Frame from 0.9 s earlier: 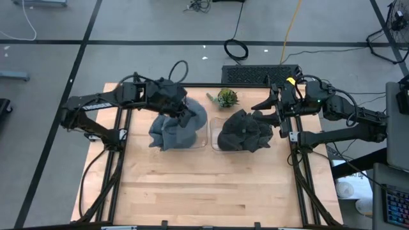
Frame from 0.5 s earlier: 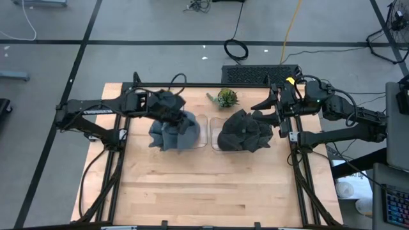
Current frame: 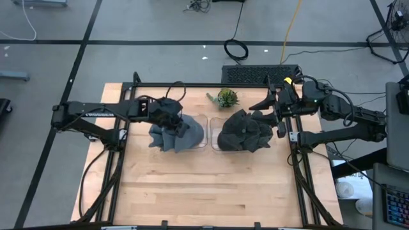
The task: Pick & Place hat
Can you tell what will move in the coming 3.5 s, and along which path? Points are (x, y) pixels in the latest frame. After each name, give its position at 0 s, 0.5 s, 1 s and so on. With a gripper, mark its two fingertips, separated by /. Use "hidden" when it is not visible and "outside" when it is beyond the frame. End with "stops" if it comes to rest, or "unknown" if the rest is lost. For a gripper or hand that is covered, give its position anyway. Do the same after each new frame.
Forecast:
robot's left gripper: (189, 125)/(189, 126) (188, 127)/(189, 128) (182, 113)/(187, 116) (164, 101)/(162, 110) (152, 110)/(150, 124) (152, 115)/(150, 128) (153, 121)/(151, 133) (157, 124)/(155, 135)
robot's right gripper: (251, 117)/(249, 110) (248, 118)/(246, 111) (247, 119)/(246, 111) (248, 119)/(246, 112) (251, 127)/(250, 121) (260, 130)/(259, 123) (261, 126)/(261, 120) (257, 124)/(258, 118)

